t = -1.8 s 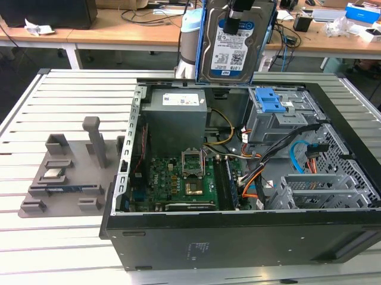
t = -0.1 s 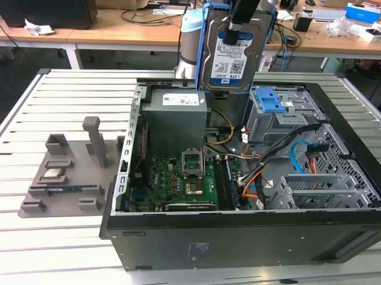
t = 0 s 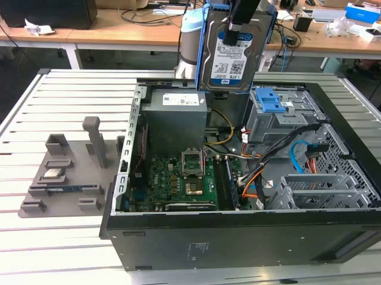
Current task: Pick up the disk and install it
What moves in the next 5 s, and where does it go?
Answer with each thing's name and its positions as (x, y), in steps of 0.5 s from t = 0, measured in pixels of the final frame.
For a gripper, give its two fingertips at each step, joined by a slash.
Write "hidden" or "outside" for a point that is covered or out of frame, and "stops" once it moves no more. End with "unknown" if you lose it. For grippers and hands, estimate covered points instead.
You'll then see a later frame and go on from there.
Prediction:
hard disk in blue caddy: (233, 48) (233, 52) (234, 58) (235, 65) (238, 74) (239, 79) (240, 84) (242, 89) (243, 93) (245, 99) (247, 105)
black two-finger gripper: (229, 45)/(229, 39) (229, 48)/(229, 43) (229, 55)/(229, 49) (230, 62)/(230, 56) (233, 71)/(233, 65) (235, 77)/(234, 71) (237, 82)/(236, 76) (239, 88)/(238, 82) (240, 92)/(239, 86) (242, 98)/(241, 91) (244, 104)/(243, 98)

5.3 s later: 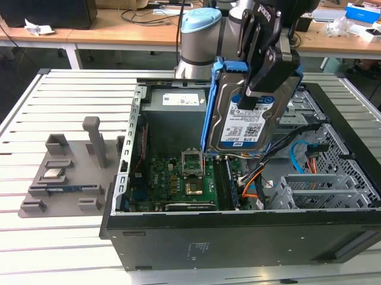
hard disk in blue caddy: (248, 109) (251, 116) (254, 124) (257, 132) (265, 135) (279, 135) (293, 136) (307, 136) (319, 136) (327, 137) (332, 138)
black two-finger gripper: (246, 109)/(244, 103) (248, 117)/(246, 110) (250, 125)/(249, 118) (253, 134)/(251, 126) (261, 138)/(259, 130) (276, 138)/(274, 131) (292, 139)/(289, 131) (308, 139)/(305, 131) (321, 139)/(318, 131) (330, 140)/(326, 132) (335, 141)/(331, 133)

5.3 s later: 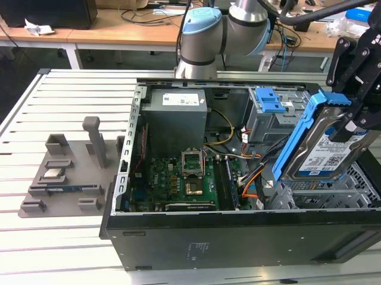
hard disk in blue caddy: (335, 138) (344, 139) (351, 140) (355, 140) (354, 140) (352, 142) (349, 144) (348, 146) (345, 150) (341, 155) (337, 161)
black two-finger gripper: (338, 141)/(333, 134) (347, 142)/(343, 135) (355, 142)/(350, 135) (359, 142)/(354, 135) (358, 143)/(354, 135) (356, 145)/(351, 137) (353, 148)/(348, 140) (352, 150)/(347, 142) (349, 154)/(345, 146) (345, 159)/(340, 151) (340, 165)/(336, 157)

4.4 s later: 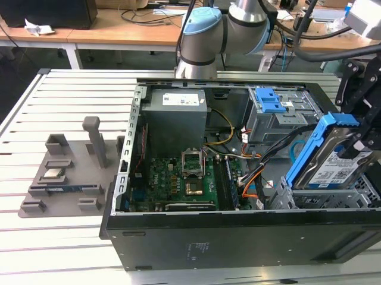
hard disk in blue caddy: (342, 154) (338, 160) (334, 164) (331, 168) (328, 173) (325, 177) (325, 178) (318, 188) (312, 198) stops
black two-finger gripper: (346, 158)/(341, 150) (341, 164)/(337, 156) (337, 169)/(333, 161) (333, 173)/(329, 165) (330, 177)/(326, 170) (327, 181)/(323, 174) (325, 183)/(322, 175) (326, 185)/(318, 171) (325, 184)/(316, 168) (321, 177)/(320, 175) (322, 177)/(320, 175)

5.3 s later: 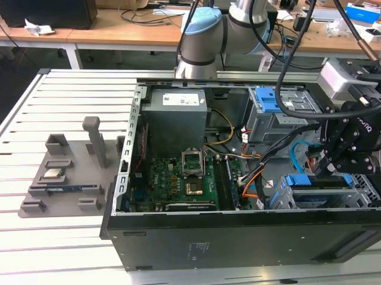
black two-finger gripper: (322, 177)/(320, 175) (323, 170)/(321, 168) (324, 164)/(322, 161) (324, 157)/(322, 155) (325, 150)/(323, 148) (326, 145)/(324, 143) (326, 144)/(323, 141) (326, 148)/(322, 143) (326, 151)/(320, 144) (326, 155)/(318, 146) (327, 157)/(320, 150)

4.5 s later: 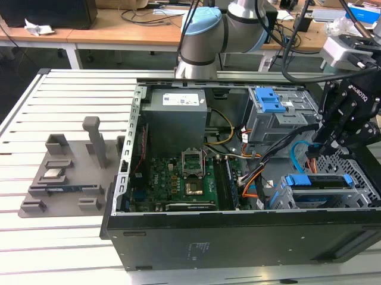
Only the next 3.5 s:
black power connector with red wires: (314, 153) (317, 155) (319, 156) (322, 157) (324, 160) (326, 164) (328, 169) (330, 172)
black two-finger gripper: (326, 155)/(318, 146) (327, 157)/(320, 150) (327, 159)/(322, 153) (327, 160)/(323, 156) (328, 164)/(325, 161) (330, 169)/(327, 166) (332, 174)/(329, 171) (333, 178)/(330, 175)

